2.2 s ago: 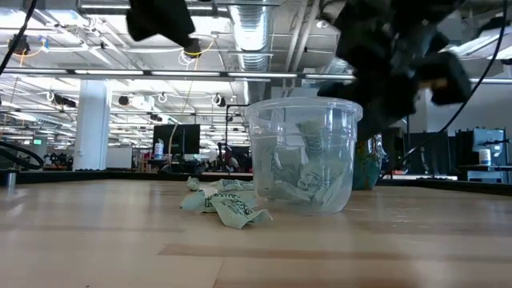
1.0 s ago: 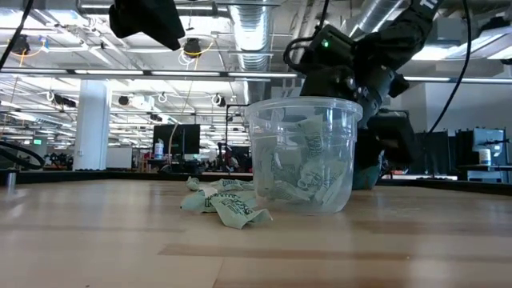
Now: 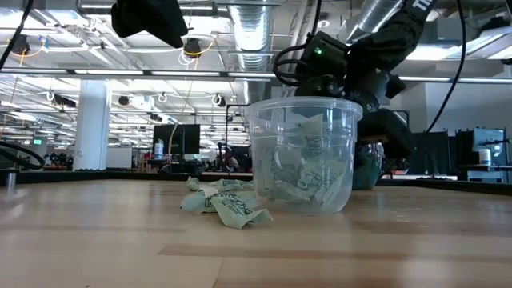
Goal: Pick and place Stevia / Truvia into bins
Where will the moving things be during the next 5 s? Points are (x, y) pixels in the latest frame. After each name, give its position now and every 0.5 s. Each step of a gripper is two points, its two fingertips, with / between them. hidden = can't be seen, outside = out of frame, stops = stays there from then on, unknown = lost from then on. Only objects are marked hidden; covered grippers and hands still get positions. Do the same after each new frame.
pale green sweetener packet: hidden hidden (322, 16) (310, 73) (288, 157) (288, 158) (288, 158) (288, 158) (286, 158) stops
pale green sweetener packet: (214, 200) (214, 200) (214, 200) (214, 200) (214, 200) (214, 200) (216, 200) (221, 200) (233, 199) (240, 184) (258, 106)
robot's left gripper: (181, 46)/(185, 36) (184, 44)/(185, 35) (190, 44)/(192, 38) (192, 44)/(193, 38) (189, 51)/(189, 42) (185, 130)/(181, 122) (207, 148)/(200, 137) (213, 191)/(209, 195) (208, 217)/(206, 221) (208, 212)/(208, 212) (212, 126)/(212, 126)
robot's right gripper: (308, 198)/(308, 198) (317, 122)/(316, 122) (324, 3)/(324, 5) (314, 42)/(311, 51) (306, 44)/(300, 66) (329, 40)/(325, 55) (341, 49)/(338, 61) (343, 56)/(340, 67) (342, 59)/(340, 70) stops

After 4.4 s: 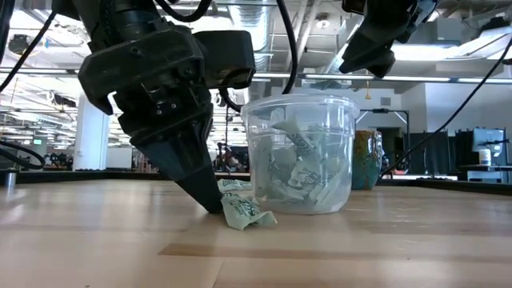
pale green sweetener packet: (237, 199) (255, 122) (273, 44) (279, 47) (277, 105) (276, 139) stops
robot's left gripper: (210, 217)/(210, 217) (212, 146)/(212, 146) (246, 14)/(246, 14) (268, 60)/(268, 57) (267, 66)/(268, 42) (195, 82)/(214, 56) (264, 116)/(293, 78) (226, 122)/(252, 106) (209, 181)/(241, 172) (223, 187)/(252, 184) (222, 216)/(251, 214)
robot's right gripper: (343, 60)/(340, 71) (343, 61)/(341, 71) (344, 61)/(342, 71) (343, 61)/(341, 71) (343, 61)/(341, 71) (350, 68)/(348, 78) (359, 77)/(355, 86) stops

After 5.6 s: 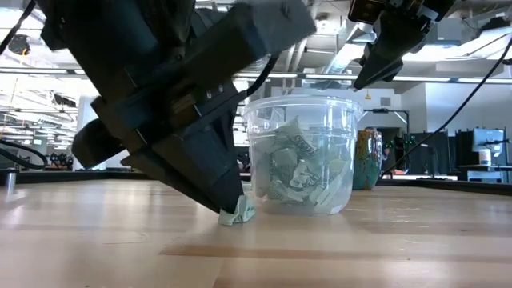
pale green sweetener packet: (238, 210) (265, 76) (292, 50) (303, 111) (304, 139) stops
robot's left gripper: (234, 213)/(235, 213) (241, 29)/(242, 29) (308, 58)/(308, 58) (299, 83)/(303, 78) (270, 50)/(278, 40) (220, 46)/(225, 40) (220, 73)/(222, 67) (190, 106)/(192, 102) (192, 106)/(194, 102) stops
robot's right gripper: (359, 80)/(355, 87) (359, 80)/(355, 87) (359, 80)/(355, 87) (359, 80)/(355, 87) (349, 75)/(345, 82) (315, 68)/(313, 75) (300, 97)/(299, 101) (284, 138)/(280, 138) (290, 178)/(286, 177) (270, 160)/(273, 161) (266, 160)/(269, 161)

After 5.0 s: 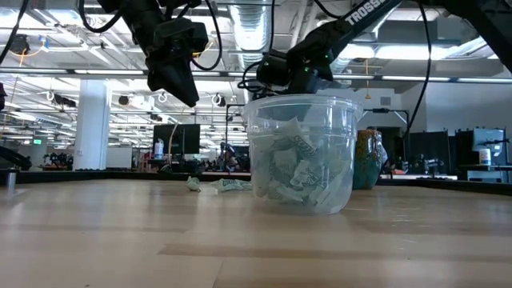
pale green sweetener packet: hidden hidden hidden hidden hidden (289, 81) hidden hidden (296, 146) stops
robot's left gripper: (195, 105)/(197, 101) (199, 102)/(202, 98) (201, 101)/(203, 97) (201, 102)/(203, 98) (201, 102)/(204, 98) (203, 101)/(206, 98) (203, 103)/(206, 100) (203, 102)/(206, 99) (199, 122)/(200, 118) (192, 168)/(184, 172) (197, 183)/(175, 189)
robot's right gripper: (266, 160)/(269, 161) (268, 175)/(273, 176) (267, 187)/(274, 188) (273, 188)/(273, 188) (280, 154)/(280, 154) (300, 47)/(299, 48) outside outside outside/(300, 11) (324, 55)/(319, 61) (322, 55)/(317, 60)

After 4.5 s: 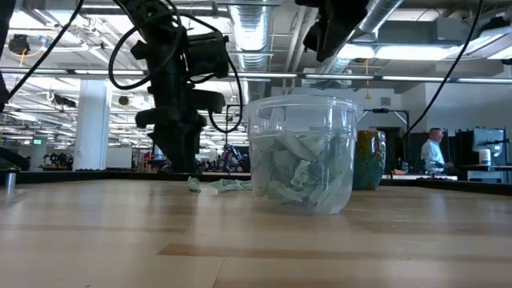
pale green sweetener packet: (193, 184) (193, 184) (193, 184) (192, 180) (207, 147) (265, 62) (288, 34) (307, 68) (314, 144) stops
robot's left gripper: (192, 168)/(184, 172) (197, 183)/(175, 189) (204, 184)/(183, 190) (194, 187)/(191, 187) (208, 157)/(208, 157) (286, 47)/(286, 47) (293, 8)/(293, 8) (320, 9)/(320, 9) (307, 49)/(307, 33) (217, 50)/(219, 41) (168, 56)/(171, 47)
robot's right gripper: (324, 55)/(319, 61) (322, 55)/(317, 60) (320, 60)/(317, 64) (320, 60)/(317, 65) (325, 63)/(321, 68) (323, 73)/(321, 77) (315, 82)/(314, 85) (311, 82)/(311, 85) (306, 80)/(306, 83) (276, 73)/(278, 76) (258, 118)/(262, 125)

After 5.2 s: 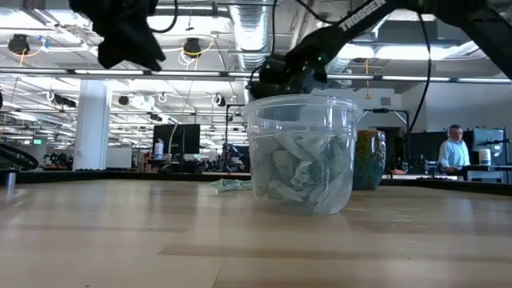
pale green sweetener packet: hidden hidden hidden hidden hidden hidden hidden (280, 92) (293, 32) (300, 74) (302, 135)
robot's left gripper: (163, 67)/(166, 59) (162, 75)/(165, 68) (161, 75)/(164, 68) (160, 75)/(162, 68) (161, 75)/(163, 69) (163, 74)/(166, 68) (170, 68)/(173, 61) (170, 70)/(173, 64) (172, 75)/(176, 70) (172, 75)/(176, 70) (203, 108)/(204, 104)
robot's right gripper: (256, 141)/(263, 149) (252, 159)/(263, 163) (243, 171)/(254, 173) (259, 189)/(272, 191) (255, 189)/(265, 190) (263, 190)/(263, 190) (268, 174)/(268, 174) (286, 103)/(286, 103) (311, 40)/(310, 41) (320, 25)/(312, 32) (309, 58)/(305, 64)

